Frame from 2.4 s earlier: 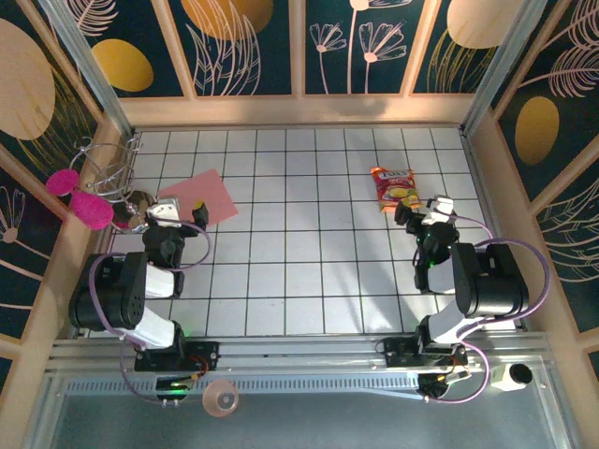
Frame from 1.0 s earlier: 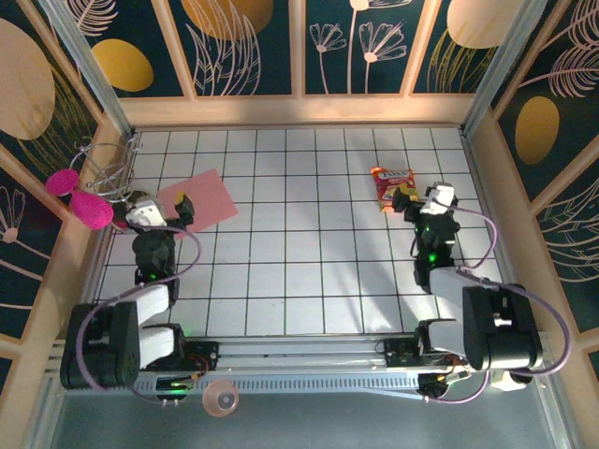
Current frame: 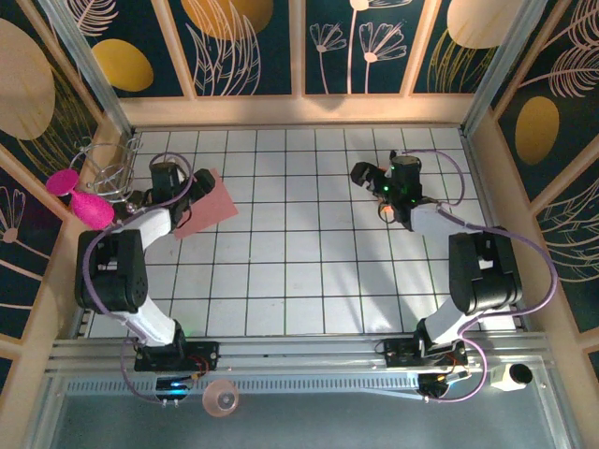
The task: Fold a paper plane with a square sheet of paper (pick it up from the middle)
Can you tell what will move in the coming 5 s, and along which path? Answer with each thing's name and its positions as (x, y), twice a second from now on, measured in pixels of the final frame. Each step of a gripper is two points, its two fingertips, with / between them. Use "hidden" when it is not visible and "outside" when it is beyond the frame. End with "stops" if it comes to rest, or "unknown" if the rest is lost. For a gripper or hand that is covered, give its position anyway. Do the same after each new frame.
pink square paper sheet: (197, 203) (202, 203) (234, 209) (285, 225) (289, 227) (291, 228) (296, 232) (300, 237) (301, 237) (299, 235) (296, 231)
robot's left gripper: (187, 191)/(207, 178) (192, 207)/(210, 195) (227, 212)/(241, 205) (282, 230)/(295, 226) (270, 208)/(286, 200) (261, 219)/(277, 210) (266, 226)/(283, 218) (277, 238)/(294, 230) (279, 237)/(296, 228) stops
robot's right gripper: (356, 170)/(379, 182) (352, 175)/(374, 187) (352, 174)/(372, 187) (354, 183)/(372, 196) (318, 203)/(333, 210) (300, 215)/(311, 219) (311, 228)/(322, 232) (316, 229)/(326, 234) (317, 233)/(326, 237) (315, 231)/(323, 236) (308, 232)/(313, 235)

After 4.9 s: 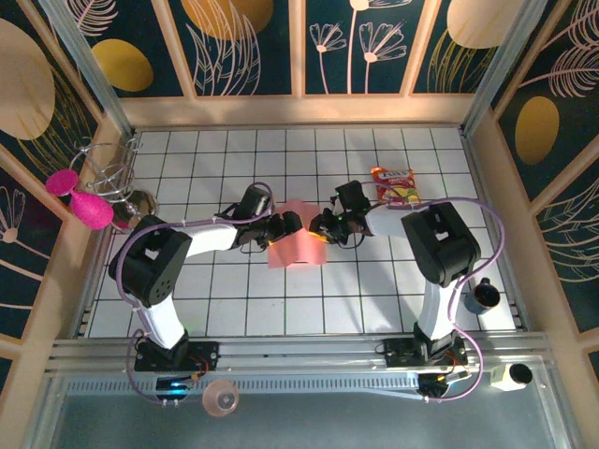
pink square paper sheet: (297, 233) (295, 225) (293, 217) (306, 205) (314, 203) (312, 210) (309, 216) (309, 216) (309, 215) (310, 213) (317, 208)
robot's left gripper: (279, 237)/(299, 227) (280, 236)/(296, 228) (280, 231)/(287, 228) (302, 197)/(306, 195) (308, 203)/(311, 200) (299, 209)/(303, 206) (298, 215)/(302, 212) (299, 215)/(302, 211) (300, 213)/(303, 210) (279, 221)/(292, 209) (267, 220)/(283, 206)
robot's right gripper: (309, 231)/(315, 235) (303, 233)/(307, 236) (321, 210)/(325, 214) (335, 187)/(343, 196) (320, 201)/(328, 209) (323, 207)/(327, 211) (320, 214)/(322, 217) (321, 216)/(324, 220) (321, 216)/(322, 218) (325, 203)/(325, 203) (311, 191)/(311, 191)

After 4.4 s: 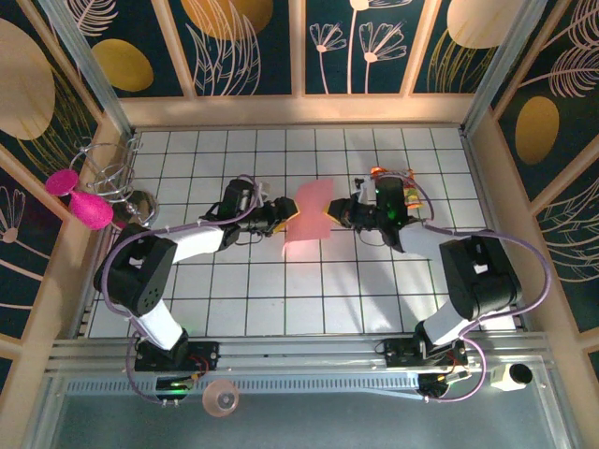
pink square paper sheet: (309, 214) (316, 209) (310, 220) (303, 232) stops
robot's left gripper: (286, 221)/(298, 210) (268, 216)/(284, 203) (267, 225)/(282, 213) (283, 231)/(298, 223) (287, 233)/(297, 229) (287, 236)/(293, 234) stops
robot's right gripper: (323, 210)/(323, 210) (317, 185)/(317, 185) (308, 219)/(308, 219) (312, 231)/(312, 231) (311, 232)/(311, 233) (317, 224)/(323, 228) (346, 207)/(352, 212) (344, 214)/(351, 219) (343, 213)/(350, 218) (342, 214)/(349, 219) (328, 219)/(333, 222)

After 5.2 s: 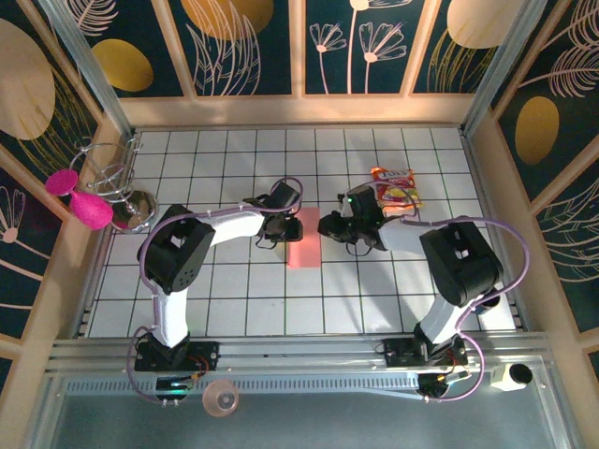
robot's left gripper: (285, 238)/(295, 238) (285, 238)/(295, 238) (285, 238)/(295, 238) (286, 236)/(300, 235) (287, 237)/(297, 235) (287, 237)/(297, 235) (287, 237)/(297, 235) (276, 230)/(287, 228) (301, 225)/(306, 224) (306, 233)/(308, 233) (301, 237)/(303, 237)
robot's right gripper: (318, 228)/(321, 229) (310, 232)/(312, 232) (312, 238)/(314, 239) (313, 238)/(314, 239) (312, 237)/(314, 238) (312, 223)/(315, 224) (312, 236)/(313, 237) stops

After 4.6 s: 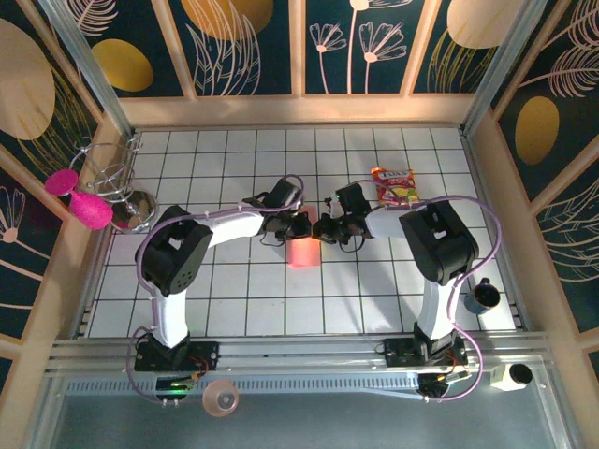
robot's left gripper: (306, 233)/(308, 233) (301, 237)/(302, 237) (287, 237)/(289, 237) (292, 225)/(294, 225) (295, 246)/(297, 246) (278, 246)/(280, 246) (296, 253)/(298, 253) (278, 257)/(280, 257) (296, 258)/(297, 258) (279, 269)/(281, 269) (302, 230)/(303, 230)

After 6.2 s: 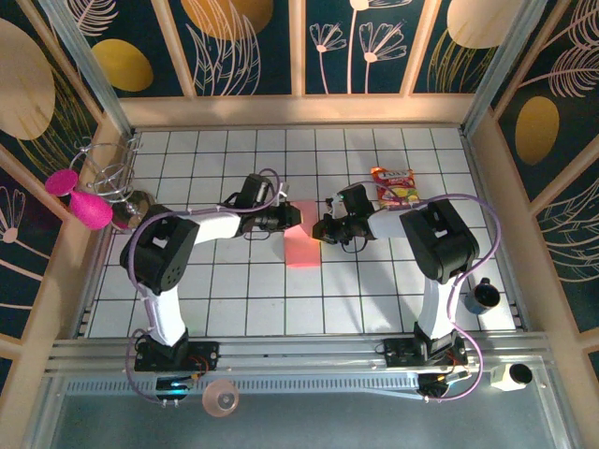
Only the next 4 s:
pink square paper sheet: (302, 234) (302, 234) (302, 234) (294, 230) (288, 228) (294, 239) (305, 253) stops
robot's left gripper: (299, 220)/(301, 220) (286, 227)/(288, 226) (300, 210)/(302, 210) (294, 219)/(296, 218) (282, 212)/(284, 211) (295, 227)/(298, 226) (303, 237)/(305, 237) (302, 236)/(305, 236) (291, 232)/(294, 231)
robot's right gripper: (313, 240)/(313, 240) (313, 240)/(313, 240) (313, 240)/(313, 240) (313, 240)/(313, 240) (313, 237)/(313, 237) (319, 229)/(320, 229) (312, 243)/(312, 243) stops

